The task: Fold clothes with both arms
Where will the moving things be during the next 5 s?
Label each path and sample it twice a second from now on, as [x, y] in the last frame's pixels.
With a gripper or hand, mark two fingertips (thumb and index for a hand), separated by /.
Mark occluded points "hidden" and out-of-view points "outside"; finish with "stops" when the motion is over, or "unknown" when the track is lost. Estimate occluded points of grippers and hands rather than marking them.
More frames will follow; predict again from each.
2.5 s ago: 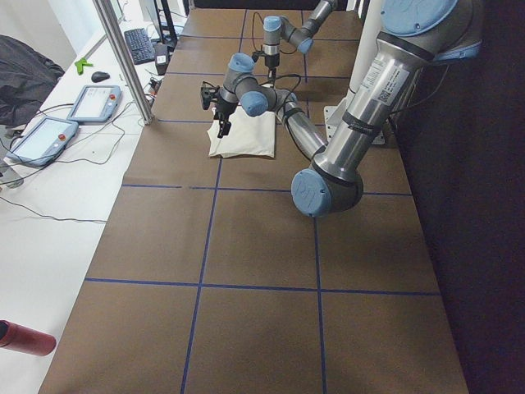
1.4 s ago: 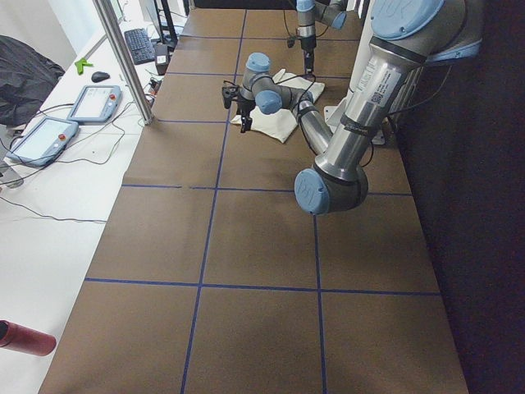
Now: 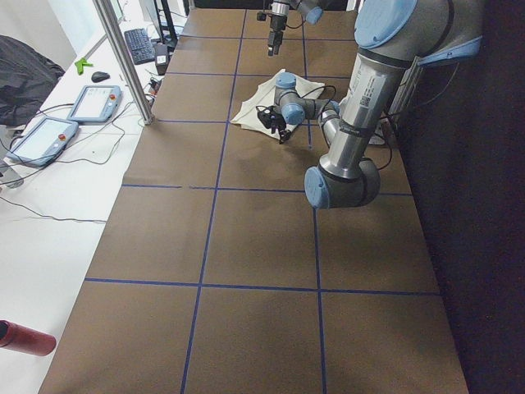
cream cloth garment: [277, 106] [277, 106] [275, 109] [272, 112] [269, 115] [251, 124] [243, 128] stops
robot's left gripper: [281, 143]/[274, 134] [286, 145]/[278, 135] [286, 141]/[282, 137] [281, 138]/[281, 138] [247, 142]/[247, 142] [204, 139]/[204, 139] [191, 135]/[190, 132] [191, 142]/[189, 128] [211, 137]/[210, 120] [226, 136]/[225, 119] [230, 136]/[228, 119]
robot's right gripper: [271, 57]/[276, 56] [270, 58]/[276, 56] [270, 58]/[275, 56] [270, 58]/[275, 57] [270, 59]/[275, 57] [270, 60]/[275, 57] [268, 62]/[274, 59] [267, 73]/[272, 69] [275, 96]/[278, 88] [284, 113]/[286, 102] [289, 116]/[291, 104]

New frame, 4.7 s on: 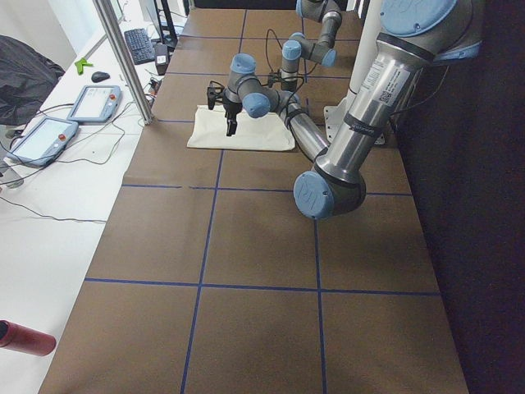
robot's left gripper: [228, 136]/[227, 119] [230, 136]/[229, 119] [231, 136]/[230, 119] [235, 135]/[233, 118] [238, 134]/[236, 117] [253, 137]/[247, 121] [286, 143]/[275, 131] [294, 149]/[284, 139] [296, 150]/[287, 142] [294, 148]/[292, 146] [294, 141]/[294, 140]
robot's right gripper: [287, 115]/[288, 104] [289, 116]/[291, 104] [288, 113]/[290, 101] [282, 107]/[284, 94] [276, 100]/[277, 87] [274, 96]/[275, 85] stops

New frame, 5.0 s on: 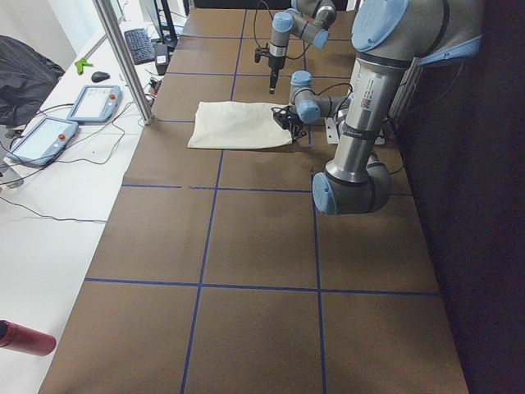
cream cloth garment: [243, 126] [243, 126] [244, 126] [244, 126] [244, 126] [244, 126] [244, 126] [244, 126] [244, 125] [250, 124] [261, 124]
robot's left gripper: [294, 142]/[293, 141] [295, 135]/[295, 135] [296, 134]/[296, 134] [296, 133]/[296, 133] [297, 133]/[296, 133] [297, 133]/[297, 132] [297, 133]/[297, 133] [297, 134]/[296, 133] [297, 133]/[296, 133] [300, 126]/[300, 126] [315, 117]/[315, 117]
robot's right gripper: [272, 95]/[273, 85] [285, 103]/[291, 95] [289, 111]/[298, 104] [288, 115]/[298, 107] [287, 116]/[297, 107] [287, 115]/[297, 107] [289, 115]/[295, 110] [290, 115]/[294, 111] [290, 112]/[290, 112] [294, 106]/[294, 106] [311, 97]/[311, 97]

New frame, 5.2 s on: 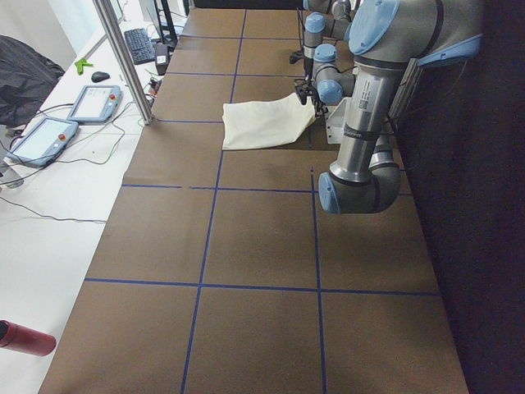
cream cloth garment: [267, 123] [260, 124] [254, 125] [244, 128] [235, 129] [227, 130] [227, 129] [226, 129] [226, 129] [227, 126] [231, 125]
robot's left gripper: [317, 116]/[317, 115] [295, 111]/[295, 110] [259, 116]/[259, 115] [239, 128]/[239, 128] [229, 129]/[229, 129] [224, 130]/[224, 130] [206, 145]/[204, 135] [215, 141]/[211, 123] [239, 135]/[233, 117] [256, 133]/[249, 117] [275, 133]/[267, 116]
robot's right gripper: [311, 96]/[311, 96] [287, 92]/[287, 91] [256, 98]/[257, 98] [238, 107]/[238, 107] [228, 102]/[228, 102] [222, 104]/[223, 104] [209, 97]/[217, 91] [204, 90]/[213, 82] [201, 79]/[210, 71] [200, 76]/[208, 67] [199, 73]/[207, 65]

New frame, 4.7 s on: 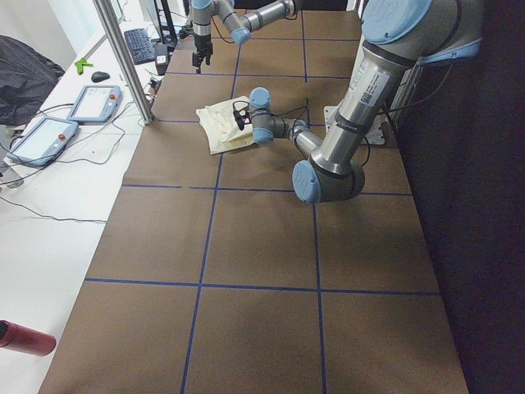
green-handled reacher stick: [95, 49] [95, 49] [95, 49] [95, 49] [94, 48] [89, 47] [76, 50] [55, 44] [31, 32] [29, 34] [27, 35]
person's hand: outside outside outside outside [64, 64]/[71, 69] [70, 63]/[76, 68] [59, 64]/[66, 69] [48, 62]/[55, 65] [38, 57]/[46, 57] [39, 60]/[47, 60] [40, 62]/[48, 62]
robot's left gripper: [263, 134]/[256, 118] [277, 131]/[270, 115] [245, 134]/[242, 115] [190, 178]/[196, 158] [179, 257]/[195, 235] [192, 290]/[208, 266] [209, 294]/[221, 267] [221, 281]/[231, 254] stops
robot's right gripper: [199, 74]/[208, 66] [200, 72]/[208, 64] [214, 56]/[219, 48] [230, 28]/[231, 21] [252, 10]/[250, 3] [259, 5]/outside stops

